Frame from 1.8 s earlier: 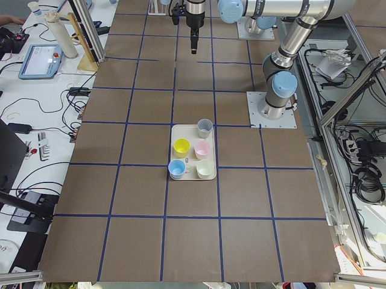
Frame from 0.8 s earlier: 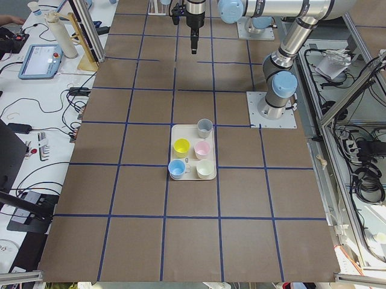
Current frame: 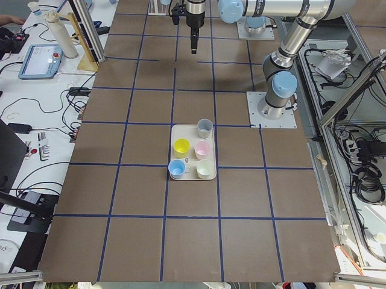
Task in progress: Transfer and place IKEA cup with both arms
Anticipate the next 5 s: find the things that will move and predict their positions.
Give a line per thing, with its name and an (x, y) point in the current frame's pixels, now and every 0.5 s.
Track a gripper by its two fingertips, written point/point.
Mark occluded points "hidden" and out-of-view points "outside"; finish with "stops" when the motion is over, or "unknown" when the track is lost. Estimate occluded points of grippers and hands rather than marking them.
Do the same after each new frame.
robot's left gripper: (194, 54)/(194, 42) (194, 54)/(194, 42) (194, 54)/(194, 42) (194, 54)/(194, 42) (194, 55)/(194, 43) (194, 55)/(194, 43) (193, 55)/(193, 43) (192, 55)/(192, 43) (193, 56)/(193, 44) (191, 42)/(192, 26) (192, 17)/outside

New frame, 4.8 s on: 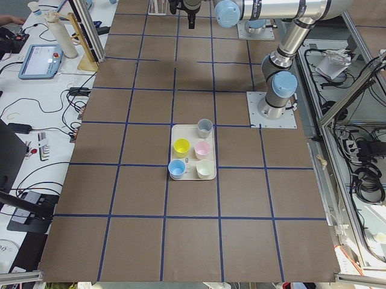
robot's left gripper: (191, 24)/(191, 5) (191, 9)/outside (186, 1)/outside outside outside outside outside outside outside (190, 1)/(190, 0) (184, 29)/(184, 28)
robot's right gripper: outside outside outside stops

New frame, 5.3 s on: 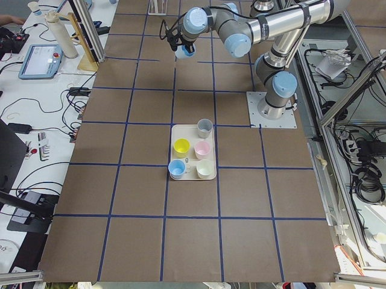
light blue cup: (185, 52) (185, 77) (185, 102) (183, 113) (182, 121) (181, 126) stops
robot's left gripper: (184, 46)/(184, 45) (189, 76)/(189, 75) (189, 99)/(189, 98) (182, 111)/(182, 111) (183, 117)/(183, 116) (184, 121)/(184, 121) (185, 123)/(185, 122) (185, 124)/(185, 124) (185, 127)/(187, 119) (177, 118)/(180, 103) (175, 78)/(178, 65)
robot's right gripper: (187, 1)/outside (177, 1)/outside outside outside stops

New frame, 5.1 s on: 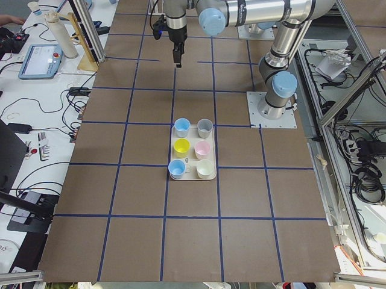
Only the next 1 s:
robot's left gripper: (179, 68)/(182, 55) (198, 48)/(201, 37) (204, 49)/(207, 38)

